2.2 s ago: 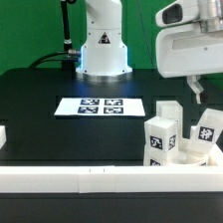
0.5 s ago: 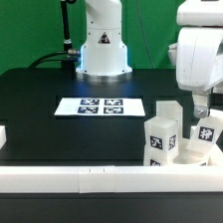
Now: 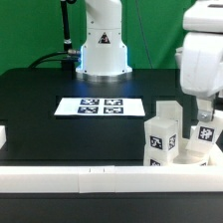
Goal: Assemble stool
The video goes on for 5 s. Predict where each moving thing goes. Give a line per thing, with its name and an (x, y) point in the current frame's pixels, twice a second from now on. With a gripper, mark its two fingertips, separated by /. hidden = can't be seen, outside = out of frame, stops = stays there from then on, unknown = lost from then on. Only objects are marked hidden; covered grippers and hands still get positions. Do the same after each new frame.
white stool leg: (206, 134) (204, 133) (201, 130) (200, 129) (197, 129) (193, 130) (189, 133) (184, 135) stops
round white stool seat: (176, 157) (176, 156) (175, 155) (174, 154) (173, 152) (173, 152) (172, 153) (169, 153) stops
white stool leg: (162, 142) (164, 142) (166, 140) (166, 139) (161, 136) (153, 132) (150, 132) (147, 132) stops
white stool leg: (169, 125) (166, 124) (162, 122) (161, 122) (164, 121) (172, 121) stops
gripper: (207, 119)/(220, 110) (209, 130)/(221, 121) (208, 127)/(221, 123) (201, 126)/(220, 125) (184, 125)/(207, 128) (180, 124)/(201, 128) (172, 118)/(212, 124) (172, 121)/(211, 127) (173, 120)/(213, 126) (176, 98)/(221, 100) (176, 97)/(220, 93)

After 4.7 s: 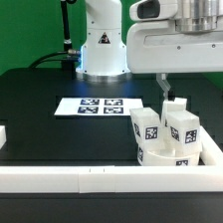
white stool leg: (184, 135) (184, 135) (184, 135) (183, 134) (183, 134) (183, 134) (183, 135) (184, 135) (185, 136) (187, 137) (192, 138)
round white stool seat: (169, 153) (169, 153) (169, 153) (169, 153) (169, 153) (169, 153) (169, 153) (169, 153) (170, 153) (172, 155) (175, 155)
white stool leg: (147, 132) (147, 132) (147, 132) (147, 132) (147, 132) (147, 132) (147, 132) (147, 132) (148, 132) (149, 133) (152, 134)
white stool leg: (173, 121) (173, 121) (173, 121) (173, 121) (173, 121) (173, 121) (173, 121) (174, 121) (177, 122) (180, 123) (185, 124)
gripper: (175, 100)/(220, 100) (186, 97)/(221, 92) (187, 99)/(215, 91) (204, 104)/(207, 91) (194, 112)/(181, 95) (186, 128)/(169, 107) (187, 134)/(171, 113) (179, 129)/(175, 118) (175, 129)/(179, 120) (175, 125)/(191, 122) (179, 125)/(201, 125)

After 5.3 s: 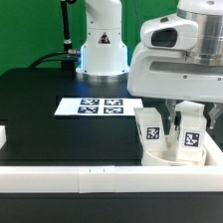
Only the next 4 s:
white stool leg: (191, 139) (195, 140) (197, 140) (200, 141) (202, 142) (204, 142) (203, 142) (200, 141) (200, 141)
white stool leg: (151, 133) (153, 136) (153, 136) (155, 137) (158, 139) (160, 139) (159, 138) (156, 140) (156, 140)
white stool leg: (185, 125) (184, 125) (181, 124) (179, 123) (178, 122) (178, 121) (178, 123) (176, 125) (176, 125)
gripper: (180, 124)/(202, 126) (192, 125)/(212, 131) (198, 125)/(213, 133) (208, 124)/(211, 134) (217, 129)/(213, 137) (218, 129)/(210, 137) (221, 131)/(211, 137) outside/(208, 139) outside/(220, 99)

